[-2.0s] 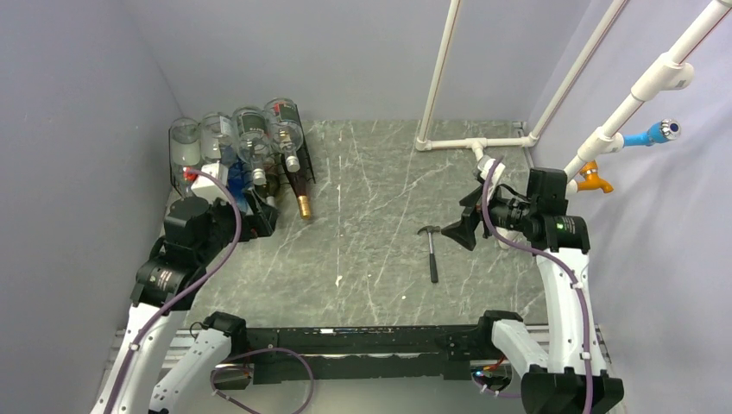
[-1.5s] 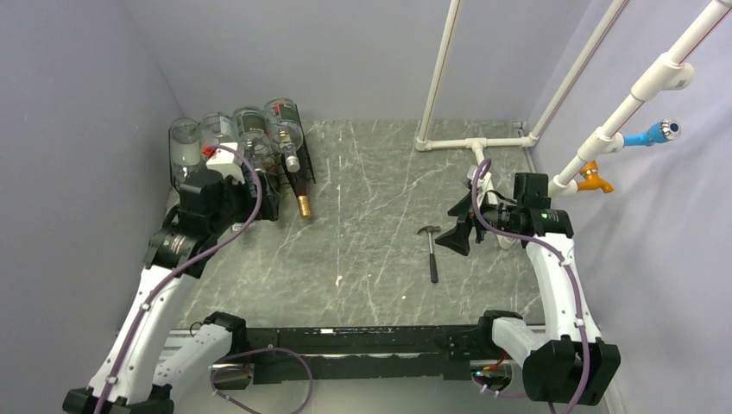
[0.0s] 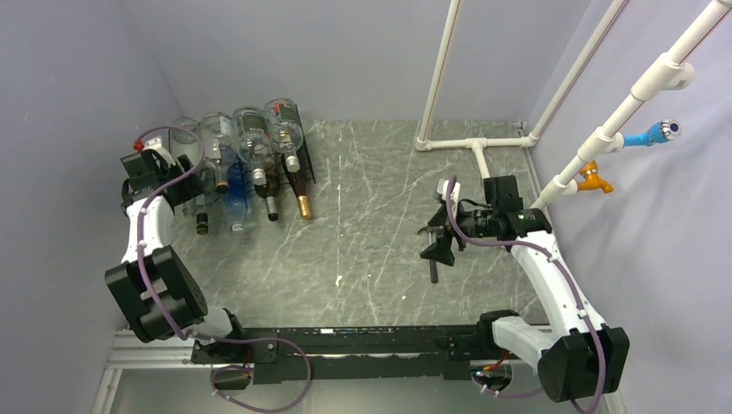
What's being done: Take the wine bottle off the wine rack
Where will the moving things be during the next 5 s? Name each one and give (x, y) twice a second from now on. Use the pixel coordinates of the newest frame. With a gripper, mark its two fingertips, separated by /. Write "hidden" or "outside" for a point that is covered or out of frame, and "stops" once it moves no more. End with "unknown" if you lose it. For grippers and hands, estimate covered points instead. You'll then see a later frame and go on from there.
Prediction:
clear glass wine bottle: (185, 156) (185, 156) (185, 156) (186, 161) (184, 162) (176, 159) (174, 155) (181, 148) (197, 132) (226, 129) (258, 123)
robot's left gripper: (182, 195)/(204, 185) (191, 196)/(210, 189) (194, 196)/(206, 192) (193, 203)/(205, 198) (190, 205)/(202, 200) (183, 200)/(195, 194) (184, 196)/(196, 189) (194, 191)/(205, 184) (207, 178)/(218, 172) (232, 176)/(243, 170) (258, 170)/(268, 165)

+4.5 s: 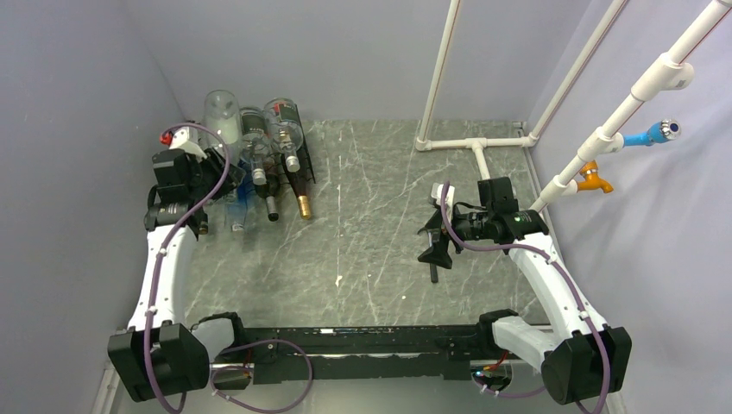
clear glass wine bottle: (224, 129) (256, 123) (295, 123) (337, 139) (364, 165) (380, 199) (389, 224) (389, 232) stops
robot's left gripper: (231, 176)/(242, 170) (256, 170)/(267, 166) (294, 169)/(303, 165) (329, 180)/(338, 177) (352, 207)/(360, 204) (363, 232)/(371, 229) (371, 252)/(379, 249) (373, 258)/(382, 255) stops
robot's right gripper: (418, 258)/(425, 227) (418, 258)/(425, 227) (418, 258)/(425, 227) (418, 258)/(424, 227) (423, 260)/(424, 225) (423, 246)/(418, 208) (416, 238)/(408, 202) (403, 242)/(393, 207) (394, 252)/(382, 218) (389, 253)/(377, 221) (387, 251)/(376, 221)

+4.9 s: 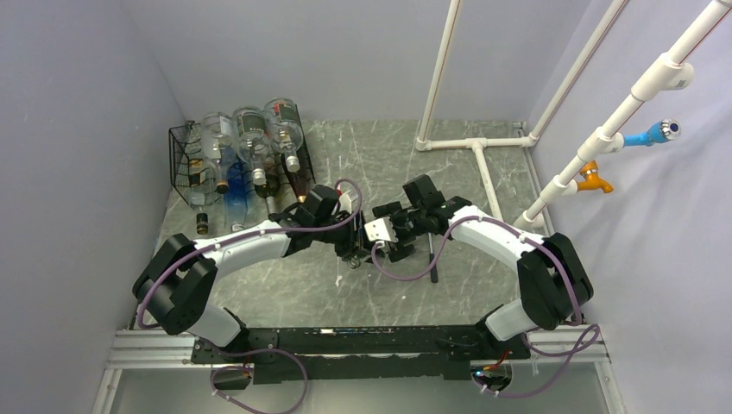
robot's left gripper: (375, 259)/(383, 255) (373, 260)/(384, 254) (367, 256)/(382, 248) (362, 251)/(378, 247) (352, 238)/(369, 242) (347, 236)/(365, 244) (348, 233)/(355, 235) (350, 215)/(359, 218) (356, 205)/(364, 212) (366, 198)/(375, 206) (377, 192)/(386, 200)
robot's right gripper: (387, 251)/(376, 221) (384, 252)/(374, 223) (382, 253)/(373, 222) (382, 252)/(374, 221) (382, 252)/(374, 222) (380, 254)/(375, 225) (379, 253)/(375, 224) (375, 246)/(372, 218) (373, 245)/(372, 215) (383, 233)/(383, 204) (394, 228)/(394, 199)

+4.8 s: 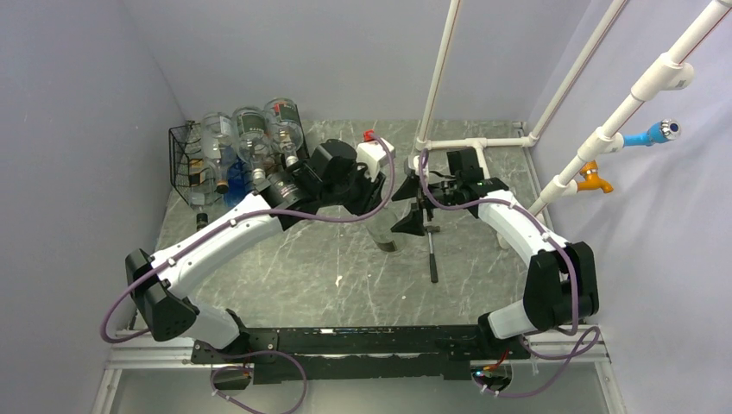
clear glass wine bottle: (380, 224) (384, 224) (389, 223) (391, 223) (393, 222) (395, 222) (395, 222) (395, 222) (396, 223) (396, 213) (395, 176)
robot's left gripper: (374, 196)/(382, 203) (380, 191)/(389, 198) (388, 189)/(396, 197) (390, 189)/(399, 196) (394, 186)/(404, 194) (399, 182)/(412, 191) (390, 176)/(412, 190) (339, 178)/(369, 194) (307, 207)/(335, 219) (291, 204)/(322, 214) (278, 203)/(311, 211)
robot's right gripper: (391, 229)/(391, 199) (396, 228)/(396, 199) (397, 226)/(397, 197) (398, 221)/(399, 193) (398, 219)/(399, 191) (399, 216)/(401, 189) (400, 217)/(402, 188) (394, 210)/(394, 178) (386, 212)/(386, 190) (385, 201)/(385, 190) (380, 146)/(384, 137)

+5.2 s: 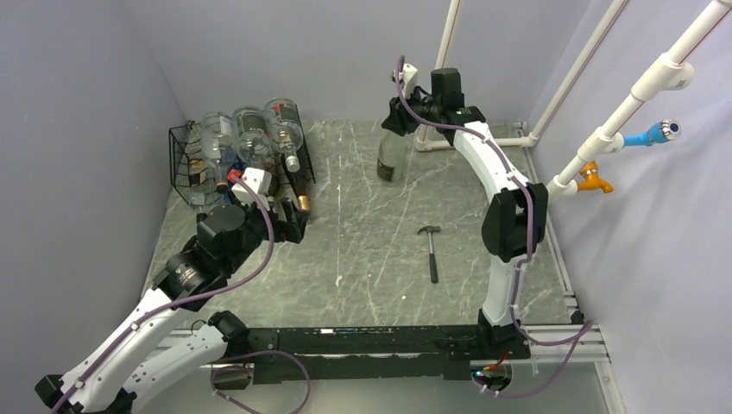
robot's left gripper: (275, 203)/(308, 211) (273, 202)/(307, 209) (272, 202)/(306, 209) (275, 204)/(309, 212) (277, 209)/(310, 218) (282, 210)/(314, 218) (270, 189)/(305, 196) (232, 165)/(270, 163) (203, 176)/(236, 165) (208, 183)/(238, 172) (209, 181)/(238, 171)
robot's right gripper: (382, 124)/(388, 117) (386, 107)/(394, 102) (379, 97)/(401, 82) (385, 88)/(410, 63) (403, 141)/(422, 108) (419, 210)/(432, 180) (425, 221)/(436, 195) stops

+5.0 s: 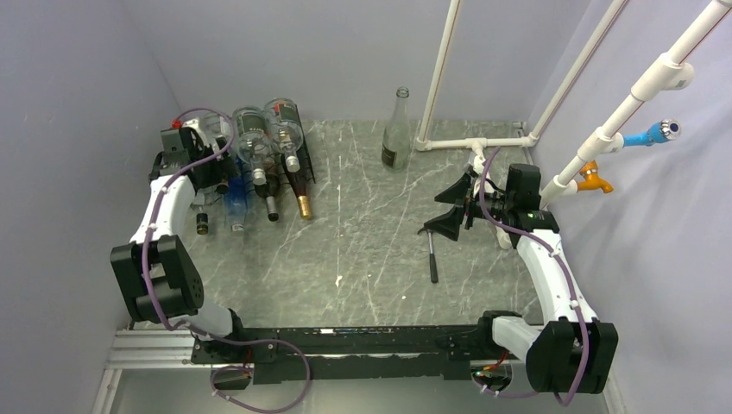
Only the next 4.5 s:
clear labelled bottle with dark cap: (218, 145) (218, 145) (218, 146) (218, 147) (216, 154) (211, 156) (207, 153) (227, 149) (261, 149) (288, 150)
robot's left gripper: (209, 181)/(238, 171) (214, 178)/(237, 171) (220, 180)/(239, 174) (222, 180)/(234, 176) (218, 186)/(231, 182) (210, 190)/(223, 186) (208, 187)/(221, 183) (216, 184)/(229, 180) (251, 186)/(263, 183) (286, 192)/(299, 192)

